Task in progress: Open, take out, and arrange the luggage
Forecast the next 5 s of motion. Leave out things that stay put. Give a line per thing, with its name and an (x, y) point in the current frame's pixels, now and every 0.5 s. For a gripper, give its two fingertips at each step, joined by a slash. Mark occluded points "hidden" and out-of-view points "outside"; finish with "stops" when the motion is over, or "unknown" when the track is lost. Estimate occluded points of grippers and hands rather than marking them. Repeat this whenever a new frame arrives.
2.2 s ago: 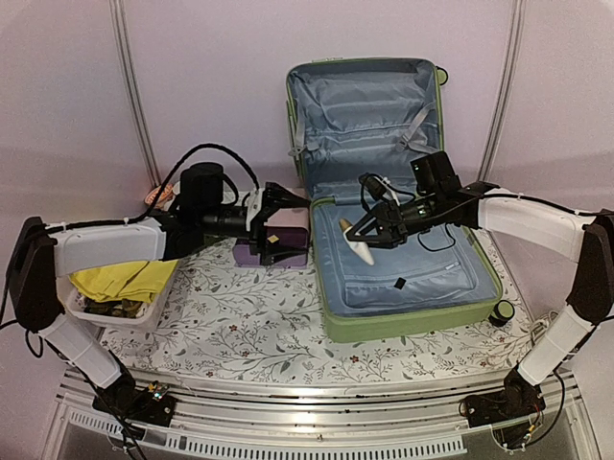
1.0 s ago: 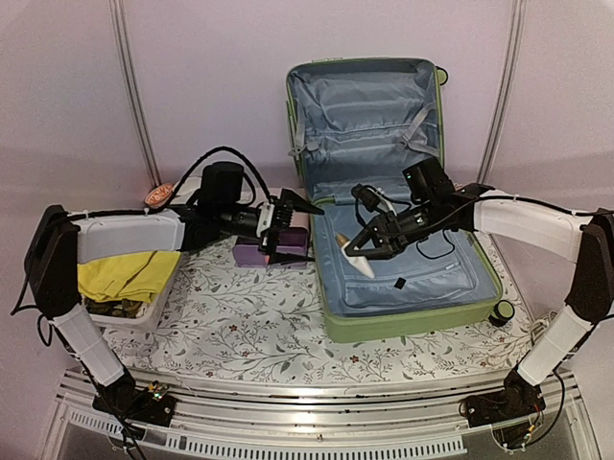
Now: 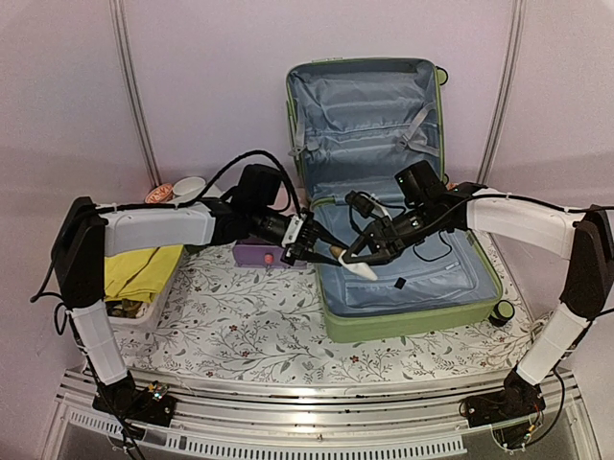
white bottle with brown cap: (355, 264) (357, 264) (361, 258) (364, 258) (366, 258) (366, 257) (366, 259) (355, 255) (335, 246) (313, 239) (290, 233)
robot's left gripper: (347, 251)/(341, 264) (346, 254)/(342, 266) (347, 250)/(346, 258) (352, 254)/(352, 260) (353, 252)/(352, 259) (353, 252)/(352, 259) (352, 254)/(351, 261) (352, 256)/(352, 263) (340, 254)/(341, 260) (263, 221)/(267, 224) (265, 225)/(269, 229)
robot's right gripper: (344, 261)/(346, 265) (345, 250)/(356, 248) (373, 275)/(377, 247) (359, 270)/(366, 232) (360, 265)/(364, 241) (360, 263)/(363, 246) (358, 260)/(360, 248) (355, 267)/(360, 242) (380, 231)/(391, 205) (383, 234)/(393, 212) (386, 235)/(396, 212)

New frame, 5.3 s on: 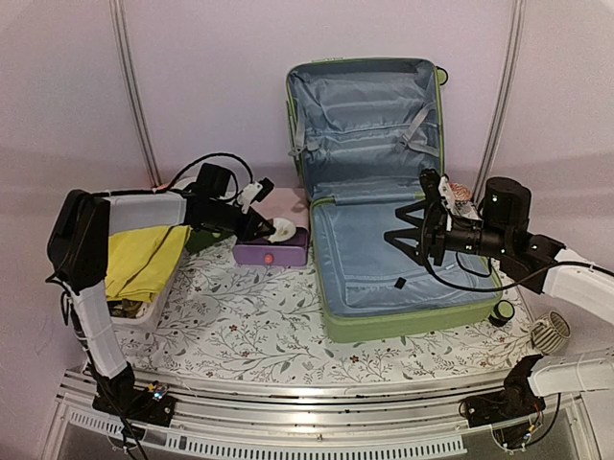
white bottle with brown cap: (277, 229) (256, 226) (250, 224) (269, 226) (276, 239) (277, 241) (277, 241) (283, 239) hidden hidden hidden
purple drawer with pink knob: (272, 247) (272, 245) (272, 243) (272, 242) (272, 242) (272, 242) (272, 242) (273, 240) (276, 222) stops
robot's left gripper: (268, 227)/(272, 230) (247, 225)/(252, 226) (242, 224)/(246, 225) (268, 229)/(274, 232) (256, 207)/(275, 219) (216, 194)/(239, 196) (255, 250)/(270, 249) (268, 255)/(279, 253) (272, 235)/(287, 230) (245, 212)/(269, 209) (172, 222)/(206, 229)
robot's right gripper: (385, 236)/(396, 214) (381, 241)/(391, 220) (379, 242)/(389, 222) (380, 241)/(391, 221) (385, 238)/(400, 220) (400, 243)/(431, 231) (399, 259)/(429, 252) (405, 258)/(436, 252) (415, 244)/(448, 242) (461, 200)/(493, 208) (456, 225)/(491, 218)

